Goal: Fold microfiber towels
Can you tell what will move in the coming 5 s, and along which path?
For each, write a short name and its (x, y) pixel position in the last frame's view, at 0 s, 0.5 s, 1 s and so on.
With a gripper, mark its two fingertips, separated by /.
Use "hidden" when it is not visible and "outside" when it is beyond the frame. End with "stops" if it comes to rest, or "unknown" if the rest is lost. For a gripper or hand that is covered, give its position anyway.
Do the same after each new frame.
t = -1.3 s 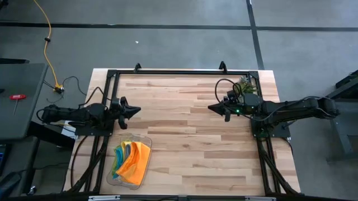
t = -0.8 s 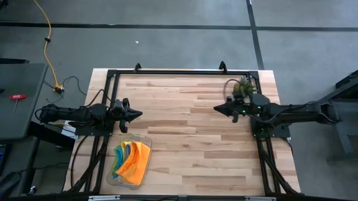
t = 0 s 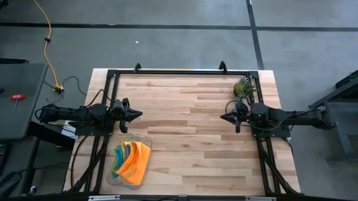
robot's right gripper: (221, 117)/(221, 117) (220, 117)/(220, 117) (227, 107)/(227, 107) (227, 108)/(227, 108) (225, 116)/(225, 116) stops

